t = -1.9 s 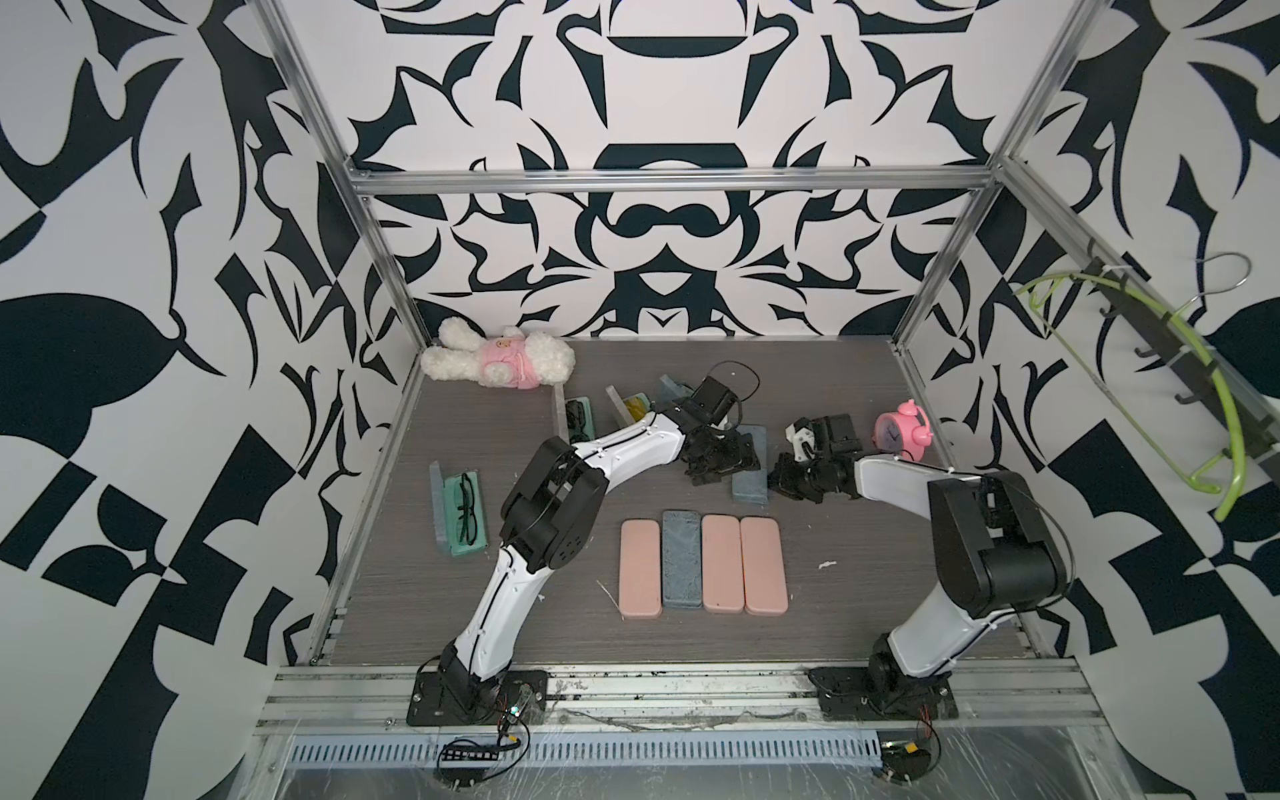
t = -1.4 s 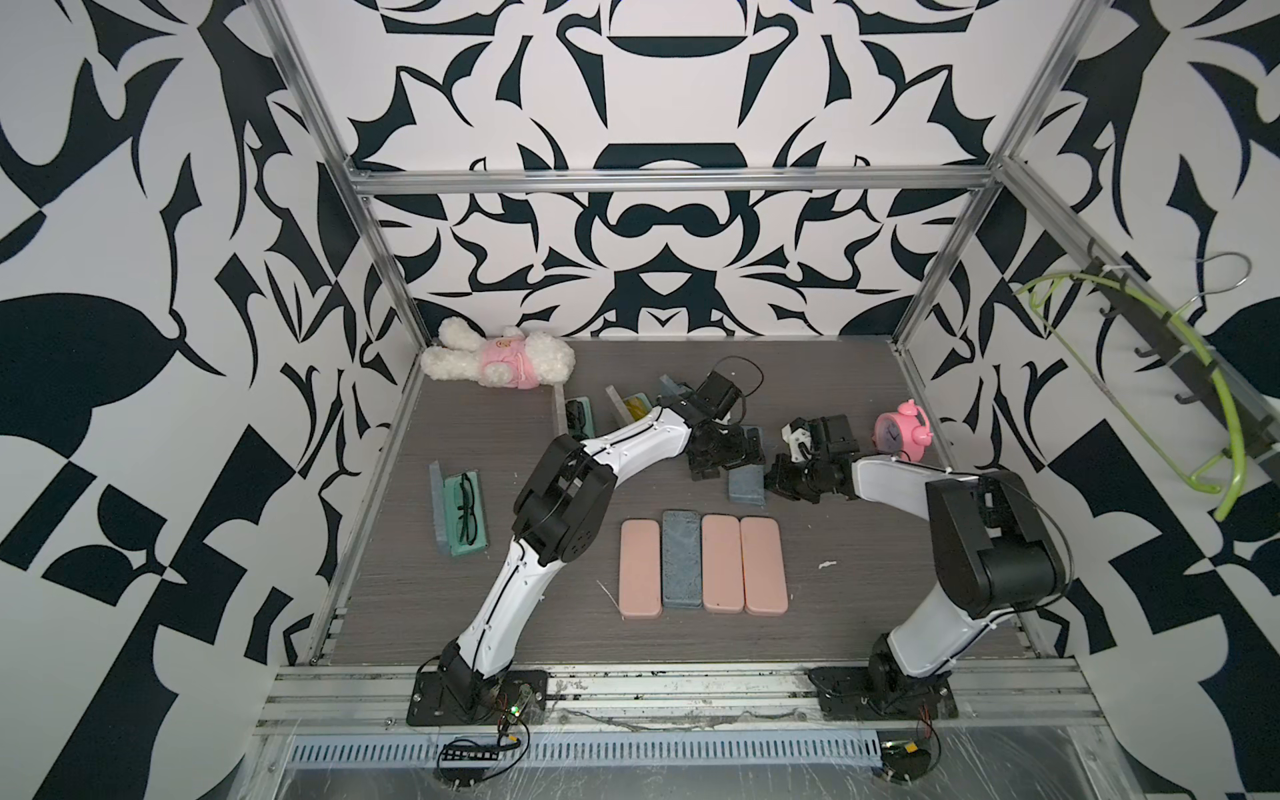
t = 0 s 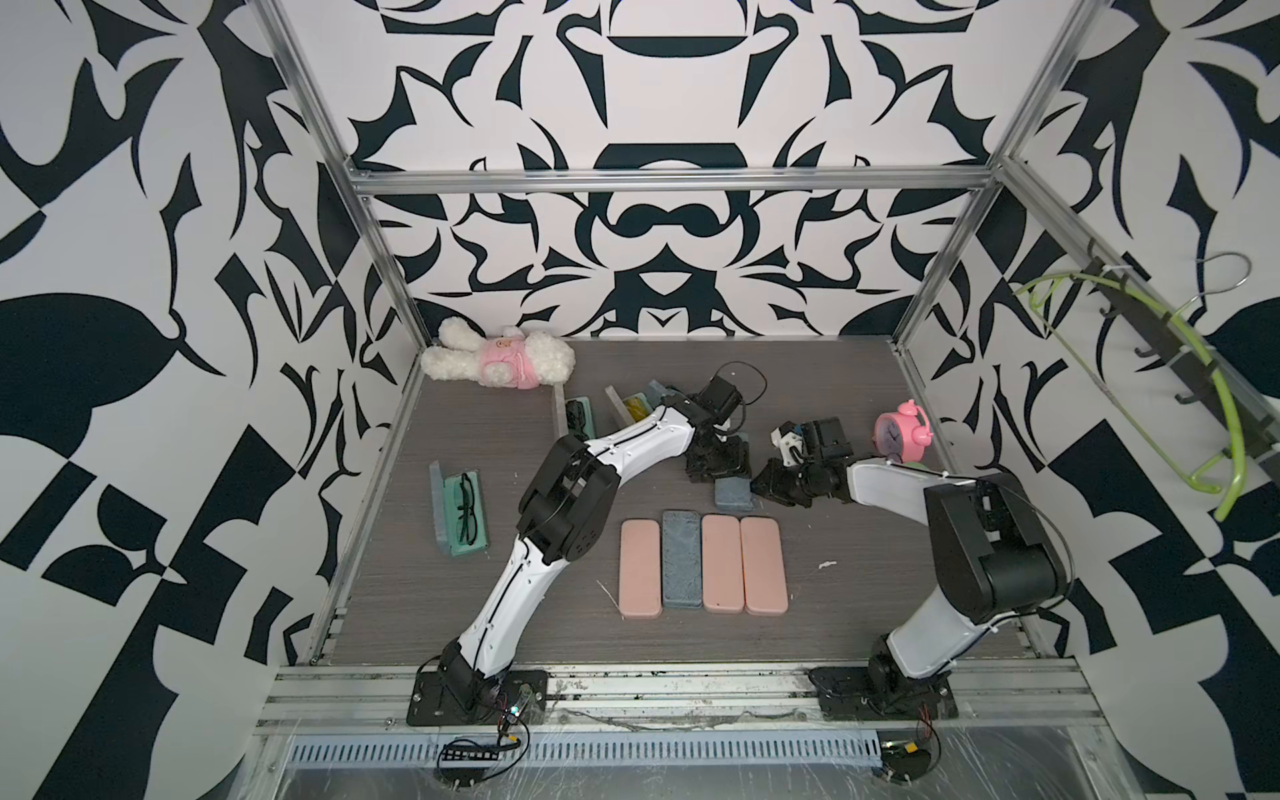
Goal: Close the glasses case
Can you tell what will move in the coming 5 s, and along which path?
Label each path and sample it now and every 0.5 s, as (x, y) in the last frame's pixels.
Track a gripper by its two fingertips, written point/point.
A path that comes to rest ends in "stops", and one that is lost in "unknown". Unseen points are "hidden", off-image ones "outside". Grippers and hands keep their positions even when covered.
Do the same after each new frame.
gray glasses case: (734, 472) (734, 476) (734, 476) (733, 476) (731, 476) (729, 476) (724, 470) (662, 480) (589, 545) (587, 569) (595, 574)
left gripper: (712, 476)/(752, 472) (710, 478)/(738, 476) (709, 478)/(748, 477) (708, 478)/(753, 480) (707, 479)/(752, 485) (706, 480)/(751, 490) (702, 474)/(746, 486) (638, 492)/(682, 500) (565, 567)/(612, 572) (560, 595)/(611, 596) (567, 600)/(619, 600)
right gripper: (750, 482)/(752, 490) (766, 458)/(768, 464) (776, 454)/(778, 461) (783, 454)/(785, 462) (786, 460)/(788, 468) (789, 466)/(791, 474) (790, 468)/(792, 476) (776, 474)/(778, 482) (709, 494)/(713, 504) (693, 496)/(697, 506) (694, 493)/(698, 503)

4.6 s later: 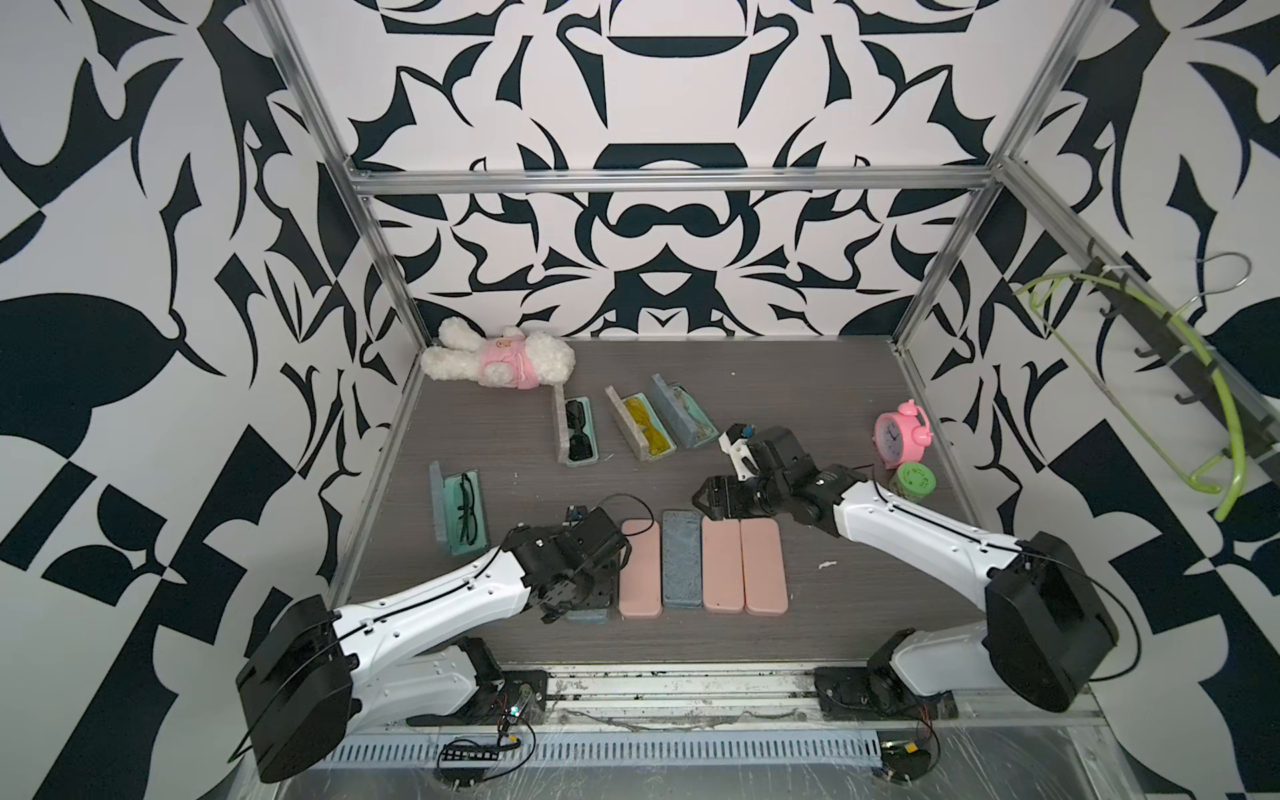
gray glasses case with green lining: (684, 412) (684, 412) (684, 412) (684, 412) (684, 412) (686, 414) (693, 419) (704, 442) (717, 464) (725, 472) (729, 474)
left gripper: (562, 598)/(614, 598) (568, 600)/(620, 600) (588, 557)/(635, 552) (633, 476)/(664, 465) (661, 427)/(686, 415) (668, 422)/(690, 412) (671, 422)/(691, 412) (681, 433)/(696, 424) (690, 442)/(702, 434) stops
right gripper: (692, 496)/(696, 506) (694, 492)/(698, 502) (710, 453)/(714, 463) (715, 416)/(718, 425) (702, 409)/(706, 418) (703, 415)/(707, 423) (711, 427)/(713, 439) (716, 450)/(719, 466) (724, 473)/(728, 489) stops

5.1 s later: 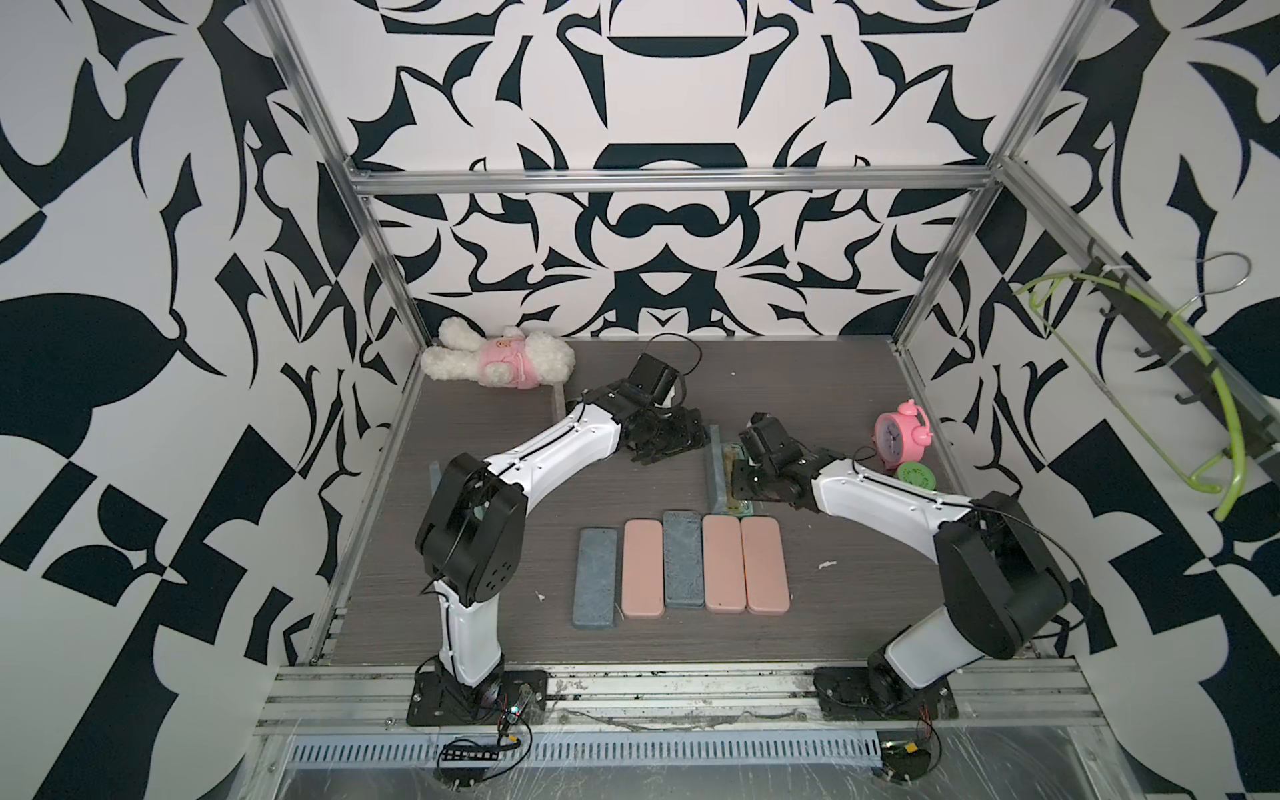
left gripper: (696, 444)/(706, 436) (698, 444)/(708, 436) (705, 443)/(716, 436) (706, 452)/(718, 446) (711, 461)/(720, 455) (712, 469)/(720, 463) (716, 470)/(724, 464) (716, 470)/(724, 464) (716, 470)/(724, 464) stops

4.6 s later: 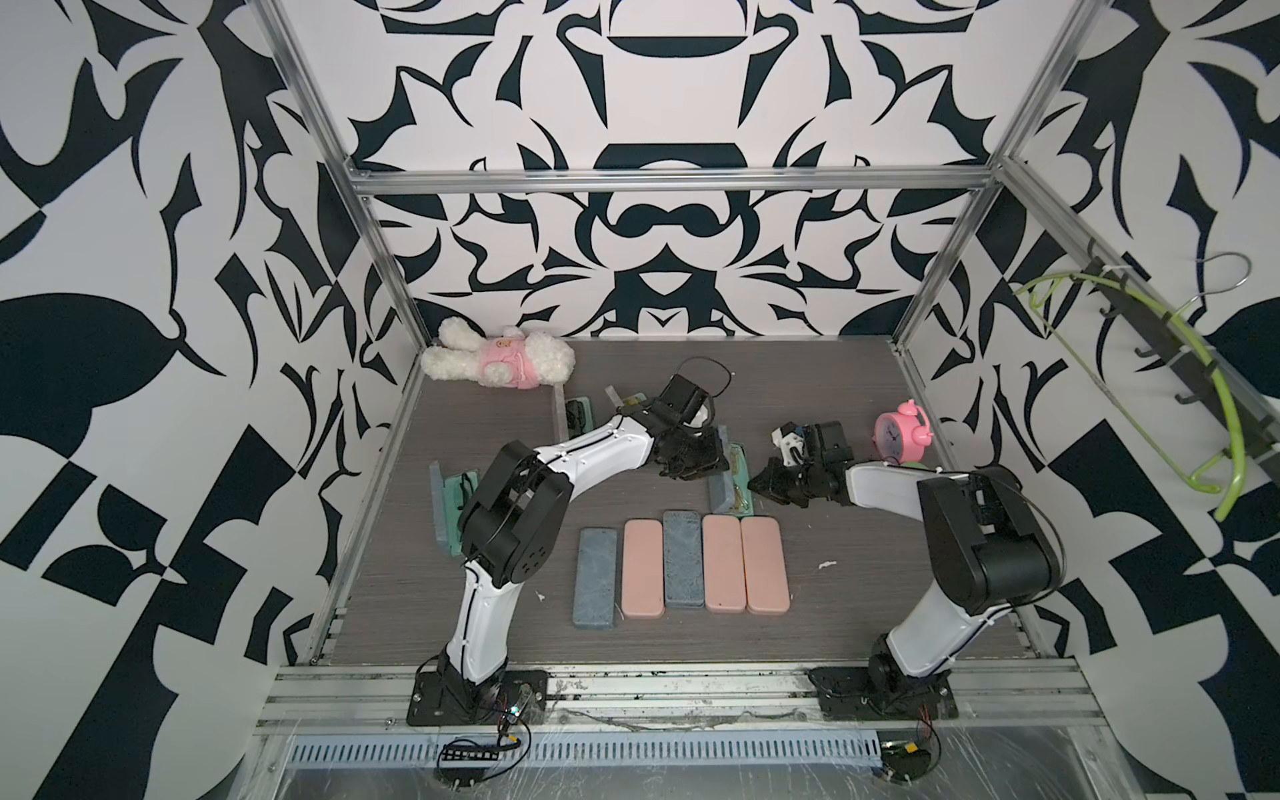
left gripper: (722, 470)/(730, 464) (727, 472)/(735, 466) (732, 475)/(740, 469) (727, 481)/(742, 473) (706, 468)/(744, 452) (707, 469)/(750, 457) (708, 470)/(754, 460) (709, 471)/(753, 462) (710, 472)/(752, 464) (685, 434)/(717, 421) (660, 401)/(682, 382)
right gripper: (748, 482)/(750, 488) (748, 482)/(750, 488) (748, 482)/(750, 488) (750, 482)/(752, 488) (750, 482)/(752, 488) (750, 482)/(752, 488) (752, 480)/(754, 486) (762, 468)/(765, 475) (772, 456)/(776, 464) (754, 469)/(769, 481) (736, 482)/(762, 496)

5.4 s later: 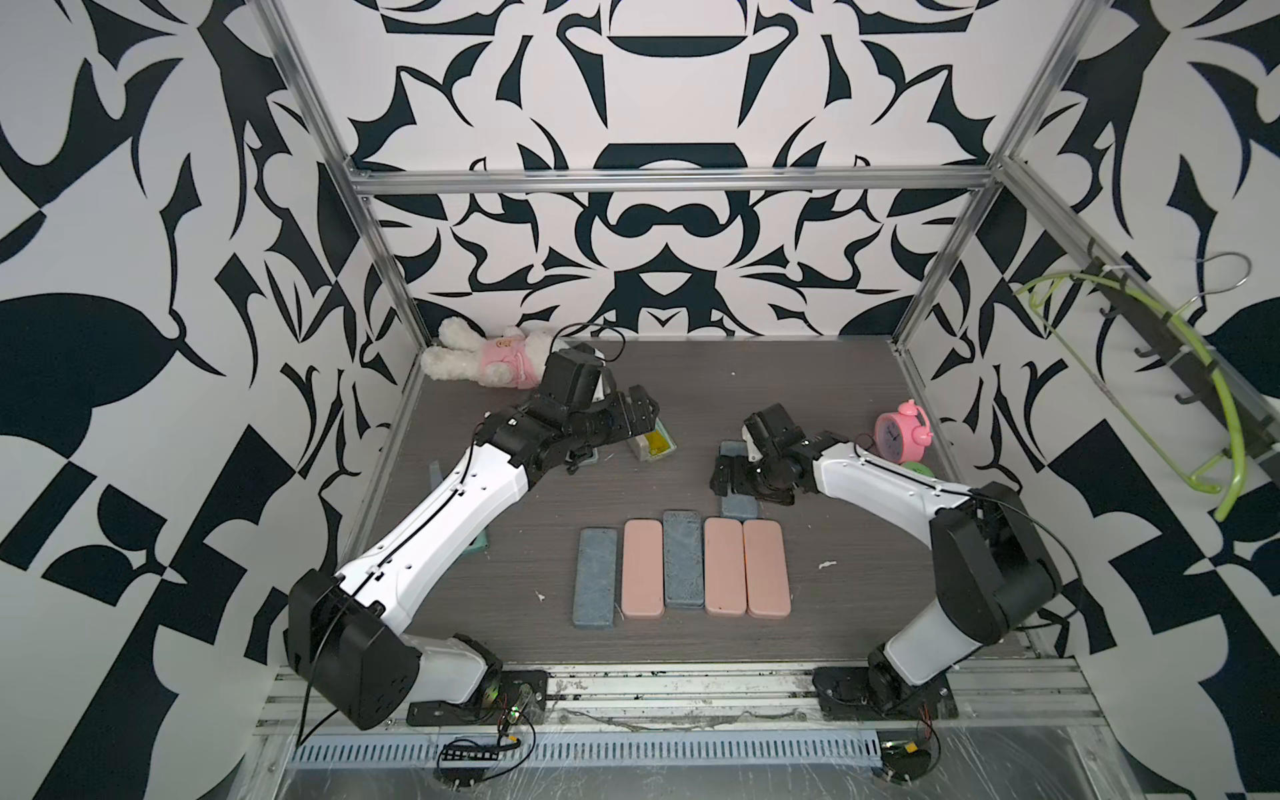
gray glasses case with green lining: (738, 480) (738, 480) (740, 479) (753, 468) (788, 479) (818, 534) (820, 564) (817, 567) stops
left gripper: (640, 430)/(656, 410) (622, 462)/(635, 440) (610, 483)/(623, 461) (606, 490)/(620, 468) (608, 492)/(621, 470) (614, 494)/(627, 472) (622, 495)/(636, 474) stops
right gripper: (712, 484)/(758, 494) (716, 484)/(762, 489) (718, 482)/(763, 484) (732, 473)/(776, 476) (768, 488)/(812, 492) (796, 543)/(842, 548) (796, 570)/(846, 576) (789, 570)/(843, 577) (788, 563)/(838, 573) (820, 550)/(834, 561) (811, 546)/(819, 555)

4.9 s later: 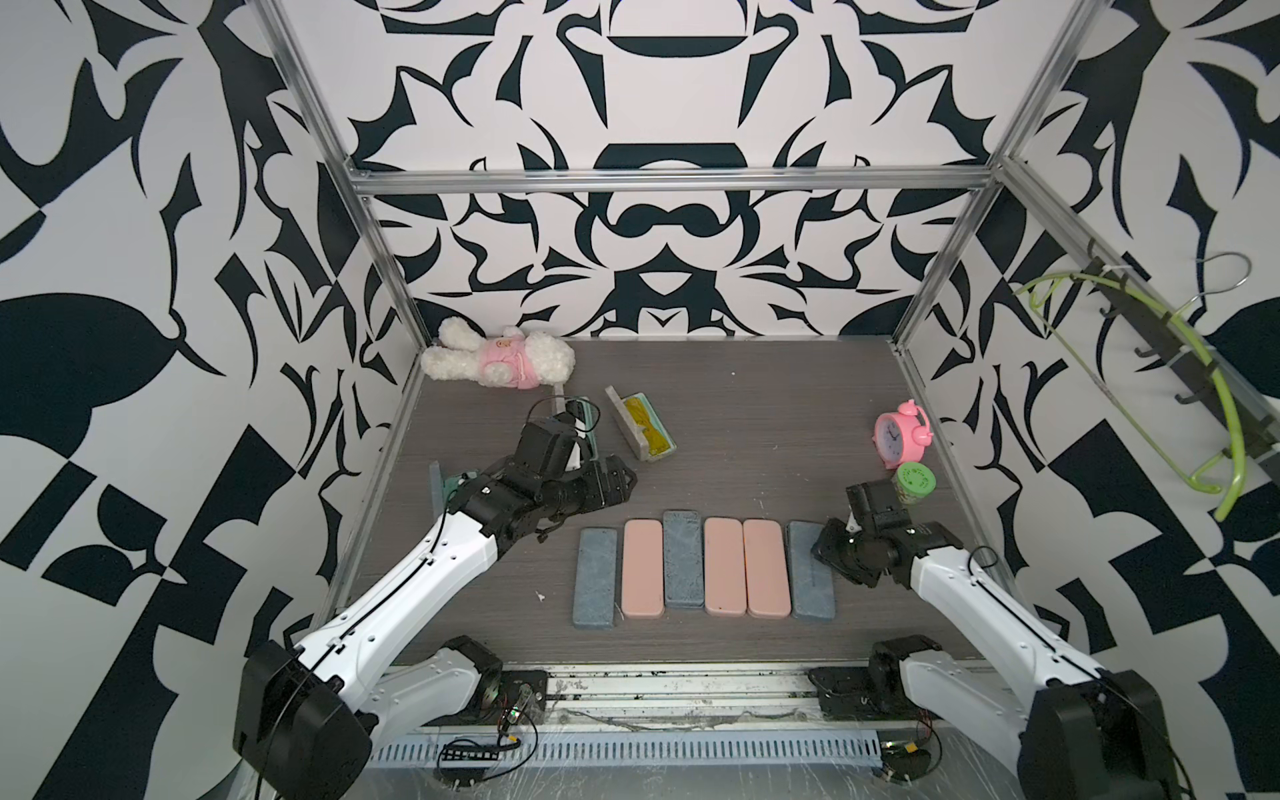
case with yellow glasses: (640, 424) (640, 424) (640, 424) (640, 424) (640, 424) (640, 425) (642, 427) (646, 428) (646, 428) (644, 432) (657, 451)
left gripper: (624, 498)/(636, 476) (623, 488)/(642, 472) (618, 462)/(648, 451) (616, 442)/(651, 434) (616, 442)/(650, 436) (618, 449)/(647, 443) (622, 451)/(649, 446) (626, 450)/(656, 446) (616, 426)/(646, 422) (620, 440)/(638, 438) (634, 456)/(649, 452)
right gripper: (812, 548)/(820, 556) (808, 539)/(816, 549) (787, 496)/(800, 508) (748, 466)/(768, 478) (731, 464)/(756, 476) (733, 465)/(758, 477) (735, 467)/(759, 478) stops

